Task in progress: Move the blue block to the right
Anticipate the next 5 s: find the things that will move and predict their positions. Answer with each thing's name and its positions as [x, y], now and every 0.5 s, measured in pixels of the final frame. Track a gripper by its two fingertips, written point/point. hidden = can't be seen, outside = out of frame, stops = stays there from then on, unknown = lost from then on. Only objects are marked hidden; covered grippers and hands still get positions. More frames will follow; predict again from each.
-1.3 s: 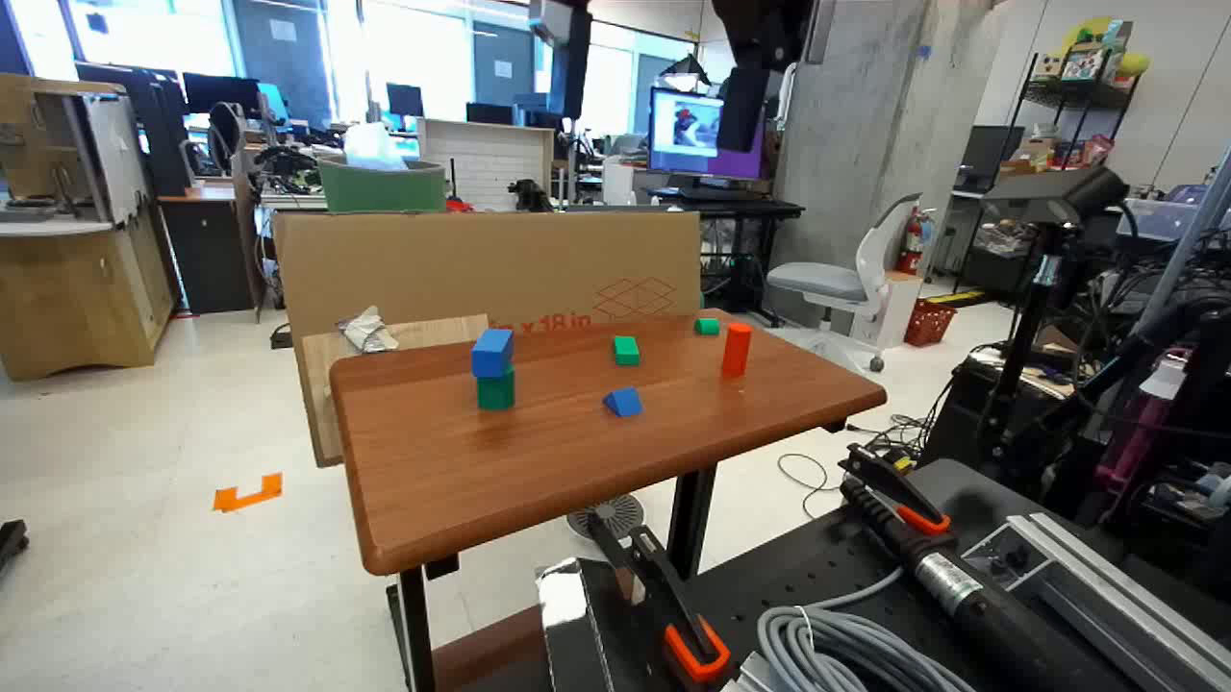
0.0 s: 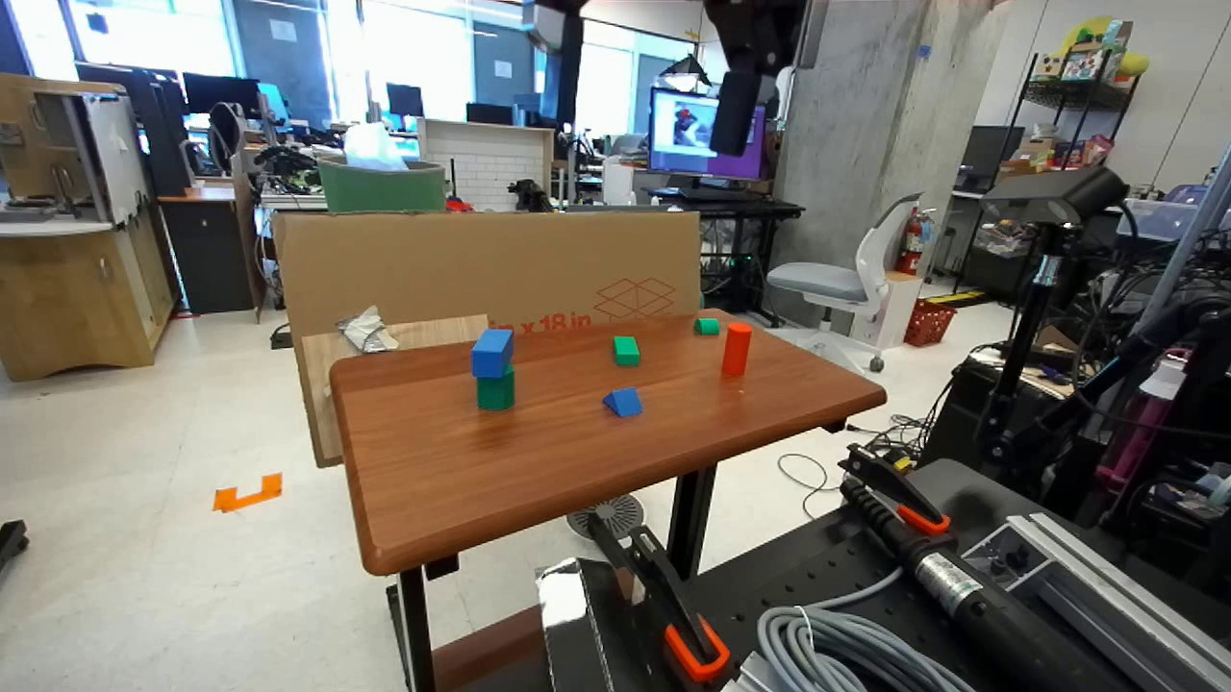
blue rectangular block: [492, 352] [492, 352] [492, 352] [492, 352] [492, 352] [492, 352] [492, 352] [487, 345] [480, 337] [488, 327] [555, 309]
gripper: [723, 151]/[571, 125] [609, 172]/[458, 139] [555, 194]/[432, 174] [530, 226]/[422, 211] [528, 265]/[431, 254] [538, 299]/[447, 295] [545, 324]/[457, 324] [530, 341]/[458, 342] [500, 347]/[469, 348] [494, 321]/[463, 321] [552, 298]/[519, 298]

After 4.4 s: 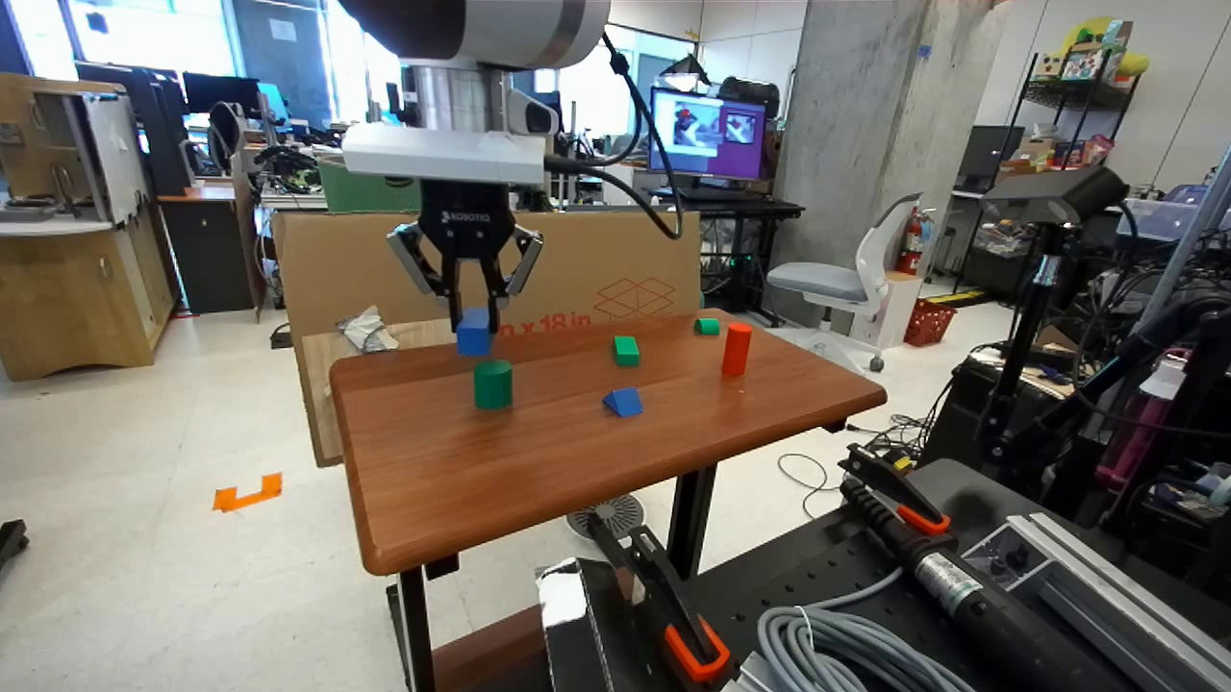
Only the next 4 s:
blue rectangular block: [475, 331] [542, 313] [609, 295] [670, 311] [711, 342] [722, 368] [717, 377] [704, 379] [704, 379]
gripper: [494, 329]/[463, 329] [534, 299]/[501, 299] [624, 292]/[593, 291] [696, 301]/[667, 299] [727, 345]/[698, 345] [743, 368]/[717, 368] [731, 375]/[700, 376] [672, 310]/[597, 307] [592, 191]/[491, 175]

